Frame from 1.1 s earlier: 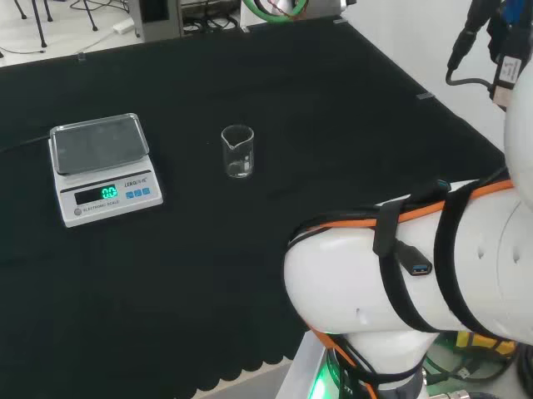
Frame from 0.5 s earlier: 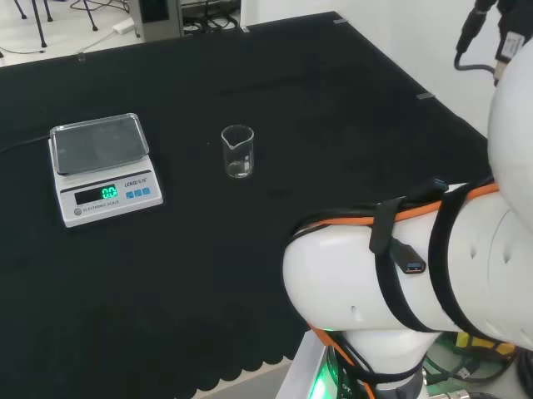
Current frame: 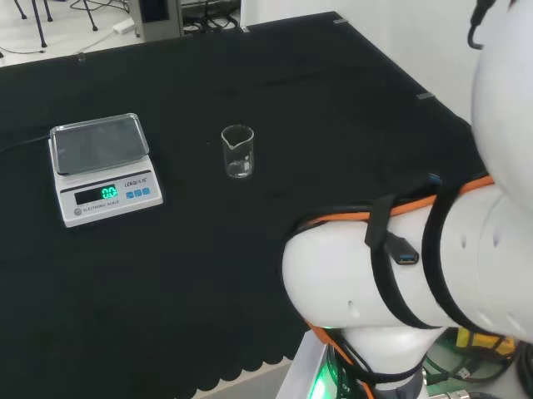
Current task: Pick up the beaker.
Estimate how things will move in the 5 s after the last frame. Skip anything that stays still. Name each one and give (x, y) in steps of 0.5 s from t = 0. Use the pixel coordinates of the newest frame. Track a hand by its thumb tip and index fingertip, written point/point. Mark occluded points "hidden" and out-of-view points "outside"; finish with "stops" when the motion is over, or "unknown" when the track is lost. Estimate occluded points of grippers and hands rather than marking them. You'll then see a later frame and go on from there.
clear glass beaker: (238, 151) (238, 151) (238, 151) (238, 151) (238, 151) (238, 151) (238, 151) (237, 152) (234, 149) (225, 136) (199, 100)
five-fingered robot hand: outside outside (220, 69)/(257, 32) (209, 101)/(244, 62) (204, 129)/(237, 89) (204, 149)/(234, 110) (210, 158)/(235, 123) (220, 165)/(235, 133) (223, 166)/(233, 134) (216, 157)/(226, 123) (191, 121)/(201, 87)

